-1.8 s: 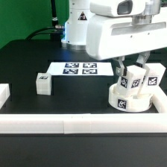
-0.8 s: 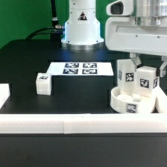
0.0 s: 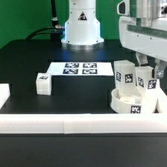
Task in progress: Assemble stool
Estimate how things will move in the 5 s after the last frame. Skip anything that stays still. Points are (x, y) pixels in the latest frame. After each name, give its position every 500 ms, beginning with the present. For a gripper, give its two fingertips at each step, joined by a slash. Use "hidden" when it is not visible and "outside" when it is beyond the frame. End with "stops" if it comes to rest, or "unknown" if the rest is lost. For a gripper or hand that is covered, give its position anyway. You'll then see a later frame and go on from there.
gripper: (147, 73)/(156, 77) (151, 74)/(152, 78) (153, 74)/(150, 78) (158, 58)/(158, 62) (151, 61)/(165, 64) (149, 59)/outside (145, 60)/outside (140, 63)/outside (145, 66)/(166, 62) (143, 68)/(163, 63) (145, 72)/(162, 66)

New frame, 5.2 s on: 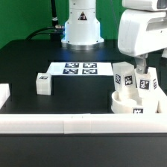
round white stool seat: (135, 104) (135, 104) (133, 103) (132, 102) (133, 102) (133, 101) (134, 101) (133, 99) (132, 98) (130, 100) (130, 100)
white stool leg: (147, 83) (147, 83) (146, 83) (147, 83) (149, 83) (150, 83) (152, 83) (153, 84) (154, 85) (150, 85) (150, 85)
white stool leg: (125, 80) (125, 80) (124, 79) (124, 78) (125, 78) (125, 77) (126, 77) (128, 75) (130, 73) (127, 77) (127, 77)
gripper: (145, 73)/(162, 67) (142, 81)/(158, 74) (145, 79)/(153, 76) (144, 79)/(156, 77) (145, 77)/(161, 78) (146, 76)/(161, 79) (149, 75)/(158, 80) (152, 75)/(156, 80) (157, 76)/(155, 81) (154, 70)/(152, 78) (139, 61)/(142, 66)

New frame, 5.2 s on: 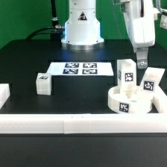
gripper: (139, 61)/(142, 67) (121, 63)/(126, 68) (98, 68)/(105, 74) (94, 73)/(116, 80) (85, 75)/(114, 79) (50, 78)/(81, 79) (23, 81)/(53, 81) (21, 83)/(50, 82) (27, 81)/(54, 80) (30, 79)/(57, 79) (27, 77)/(53, 78)

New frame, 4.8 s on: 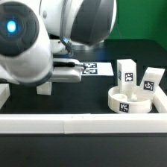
white stool leg: (44, 83) (44, 83) hidden hidden (61, 64) (62, 67) (73, 61) (80, 60) (93, 63) (108, 69) (115, 68)
gripper: (25, 79)/(52, 80) (29, 79)/(54, 80) (32, 83)/(54, 84) (36, 83)/(49, 83) (52, 65)/(65, 66) (52, 69)/(66, 70) (68, 54)/(83, 56) (70, 59)/(85, 60) (77, 57)/(93, 58) (104, 60)/(119, 62) (111, 60)/(126, 61)

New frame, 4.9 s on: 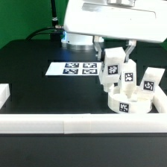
white stool leg: (112, 68) (127, 68) (128, 69) (128, 71) (127, 73) (126, 75) (125, 78) (125, 81) (126, 81) stops
gripper: (106, 60)/(121, 62) (119, 60)/(135, 61) (123, 62)/(137, 63) (118, 63)/(132, 64) (121, 66)/(134, 68) (120, 67)/(134, 69) (119, 71)/(133, 72) (119, 74)/(132, 76) (116, 72)/(136, 74) (119, 56)/(145, 59) (118, 54)/(145, 57)

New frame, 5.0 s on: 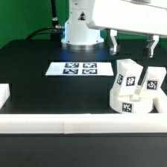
white stool leg: (127, 81) (127, 81) (127, 81) (127, 81) (127, 81) (127, 81) (128, 81) (129, 82) (129, 83) (131, 83) (133, 82)
gripper: (118, 54)/(145, 57) (112, 51)/(141, 51) (117, 57)/(137, 55) (120, 59)/(129, 56) (126, 62)/(122, 57) (135, 69)/(118, 61) (133, 74)/(118, 65) (131, 73)/(122, 68) (129, 73)/(123, 69) (127, 71)/(131, 69) (124, 69)/(135, 69)

